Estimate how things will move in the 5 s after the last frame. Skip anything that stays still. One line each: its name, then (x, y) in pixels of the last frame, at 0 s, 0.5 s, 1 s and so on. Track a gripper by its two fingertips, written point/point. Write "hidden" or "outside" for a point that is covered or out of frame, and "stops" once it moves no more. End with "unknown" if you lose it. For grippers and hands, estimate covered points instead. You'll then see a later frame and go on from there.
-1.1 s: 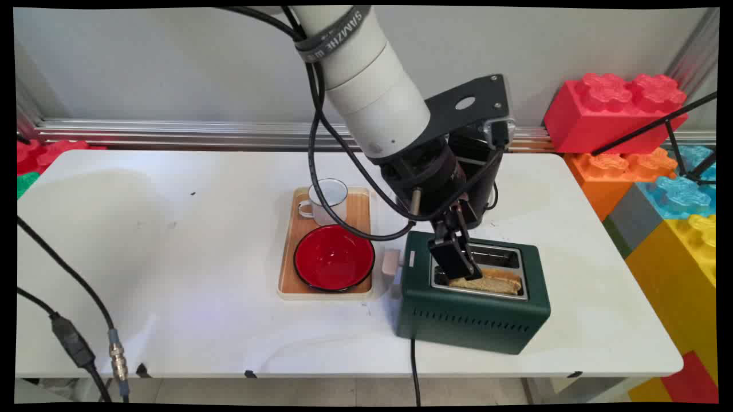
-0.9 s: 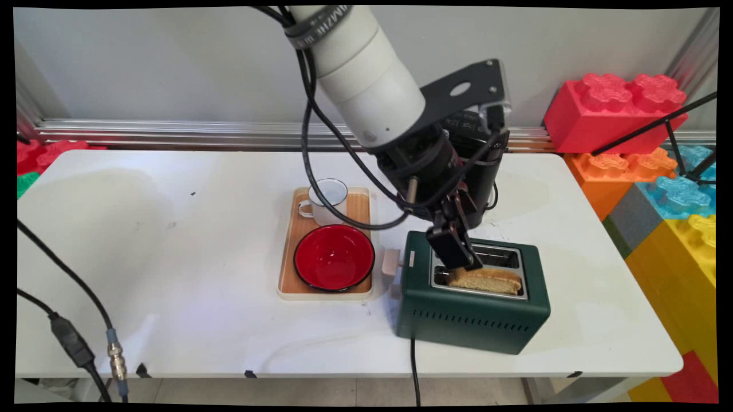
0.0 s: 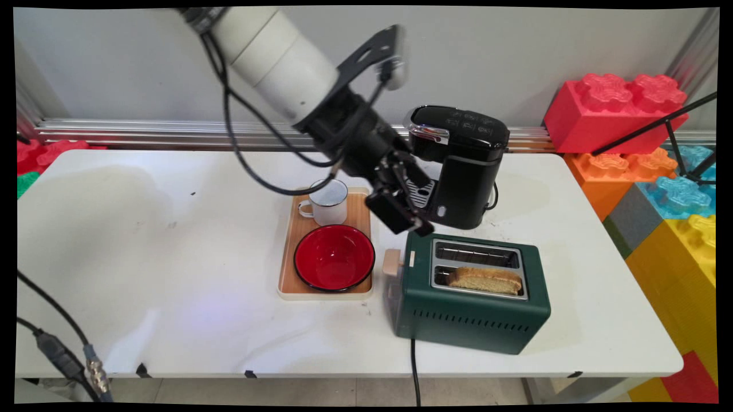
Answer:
beige toaster lever: (391, 262) (391, 262) (391, 262) (391, 262) (391, 262) (391, 262) (391, 262) (391, 263) (390, 266) (389, 273) (389, 277)
black robot gripper: (428, 231)/(427, 183) (398, 242)/(401, 195) (376, 249)/(383, 207) (374, 246)/(379, 217) (376, 242)/(380, 232) (380, 247)/(383, 241) (386, 253)/(389, 246) (391, 256)/(394, 250) (395, 259)/(397, 254) (393, 266)/(396, 260) (392, 271)/(395, 265)

